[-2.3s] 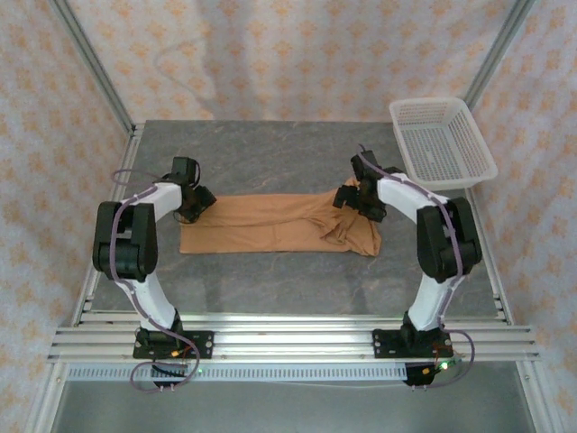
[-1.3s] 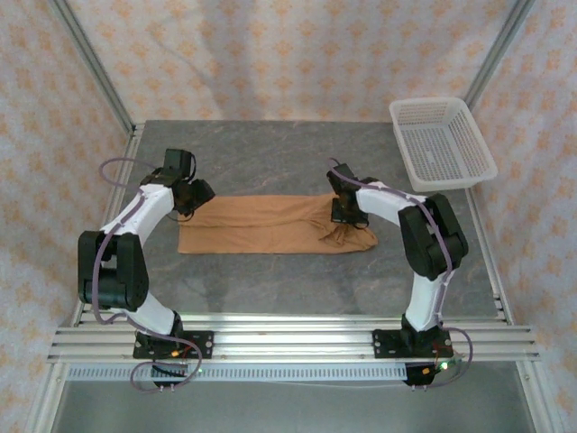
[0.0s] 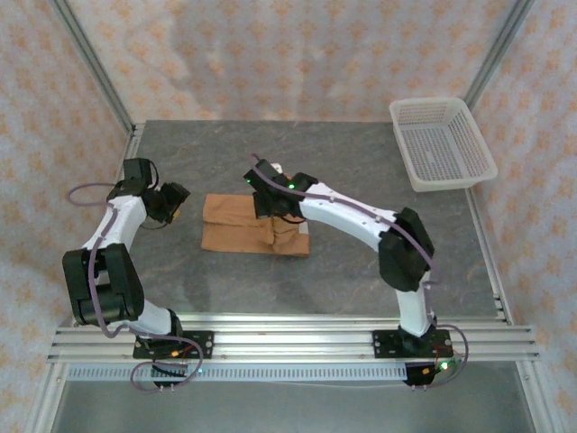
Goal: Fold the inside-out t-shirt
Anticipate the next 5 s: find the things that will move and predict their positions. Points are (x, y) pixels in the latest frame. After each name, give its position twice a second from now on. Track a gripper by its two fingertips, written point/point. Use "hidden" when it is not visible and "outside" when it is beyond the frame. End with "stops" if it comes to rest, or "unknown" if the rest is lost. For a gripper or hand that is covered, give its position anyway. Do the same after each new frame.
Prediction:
robot's left gripper: (178, 210)/(186, 197) (168, 213)/(176, 200) (220, 204)/(231, 195) (268, 215)/(279, 208) (211, 235)/(220, 226) (222, 224)/(234, 215) (258, 239)/(270, 231) (185, 250)/(195, 237) (214, 223)/(226, 213) (232, 211)/(244, 204) (238, 186)/(251, 180)
robot's right gripper: (269, 204)/(269, 204) (218, 212)/(239, 207) (298, 207)/(298, 207) (294, 223)/(294, 223) (293, 222)/(293, 222) (292, 222)/(292, 222) (291, 221)/(291, 221) (291, 221)/(291, 221) (283, 210)/(284, 210) (292, 228)/(292, 228) (278, 208)/(293, 211)

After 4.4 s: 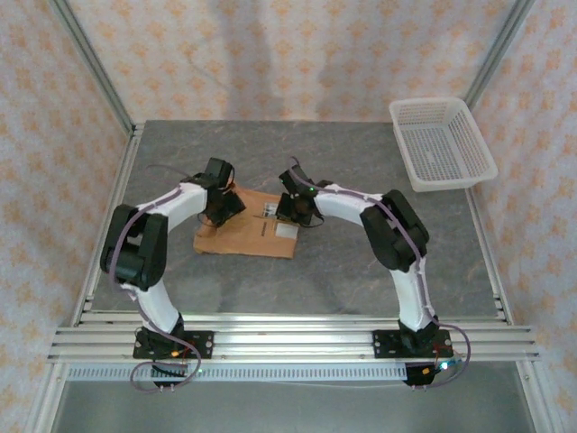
orange-brown t-shirt: (248, 226) (255, 233) (261, 238) (263, 237) (267, 231) (271, 228) (274, 230) (278, 232) (279, 232) (280, 232) (284, 234)
robot's left gripper: (228, 218)/(239, 211) (250, 186)/(262, 180) (207, 227)/(221, 217) (218, 224)/(227, 217) (229, 203)/(237, 198) (220, 210)/(234, 202) (218, 210)/(231, 201) (235, 209)/(245, 203) (248, 203)/(261, 195) (265, 198)/(268, 197) (271, 199)/(272, 199)
robot's right gripper: (285, 217)/(285, 217) (281, 229)/(292, 232) (270, 198)/(285, 197) (277, 194)/(277, 194) (289, 181)/(289, 181) (290, 188)/(310, 190) (290, 192)/(293, 192) (311, 204)/(311, 204) (310, 203)/(310, 203) (309, 202)/(309, 202) (312, 197)/(326, 199)

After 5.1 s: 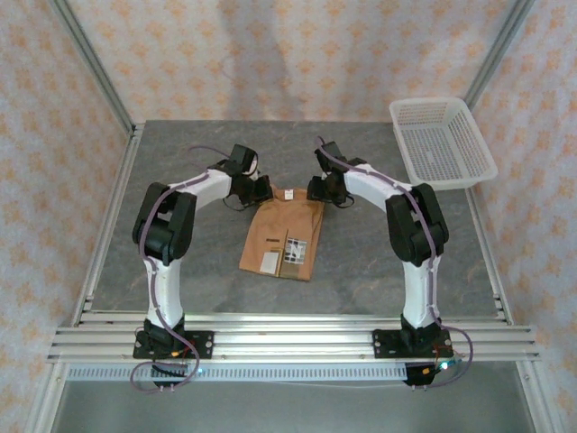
orange-brown t-shirt: (285, 235) (285, 235) (286, 235) (288, 212) (283, 145) (272, 183) (264, 204) (261, 204) (261, 204) (260, 206) (236, 196)
robot's left gripper: (271, 198)/(271, 198) (270, 199)/(270, 199) (270, 199)/(270, 199) (272, 177)/(272, 177) (258, 131)/(259, 131) (253, 230)/(253, 229) (236, 199)/(236, 199) (226, 206)/(232, 204) (235, 192)/(247, 184) (229, 210)/(243, 202) (272, 208)/(288, 201)
robot's right gripper: (313, 196)/(326, 198) (311, 200)/(326, 204) (317, 204)/(323, 205) (307, 172)/(307, 172) (305, 129)/(305, 129) (296, 218)/(297, 218) (281, 173)/(281, 173) (276, 182)/(285, 184) (286, 177)/(291, 180) (289, 207)/(292, 210) (320, 193)/(331, 200)

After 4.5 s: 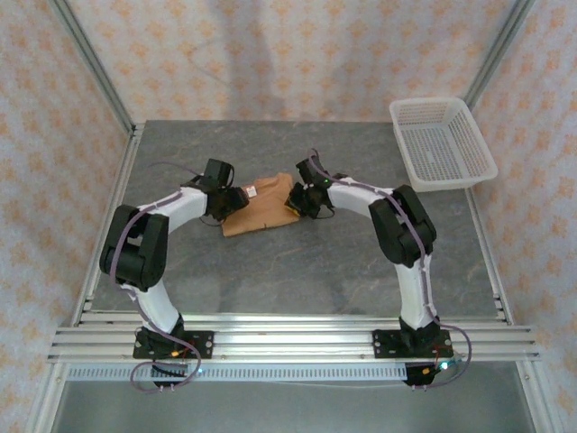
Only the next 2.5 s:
orange-brown t-shirt: (260, 206) (236, 196) (212, 186) (188, 177) stops
robot's left gripper: (230, 210)/(244, 202) (272, 207)/(288, 201) (200, 188)/(218, 180) (201, 169)/(232, 165) (181, 202)/(214, 205) (170, 204)/(201, 201)
robot's right gripper: (289, 206)/(292, 209) (319, 192)/(330, 200) (353, 209)/(365, 216) (396, 193)/(423, 202) (399, 203)/(430, 213) (398, 198)/(428, 208)

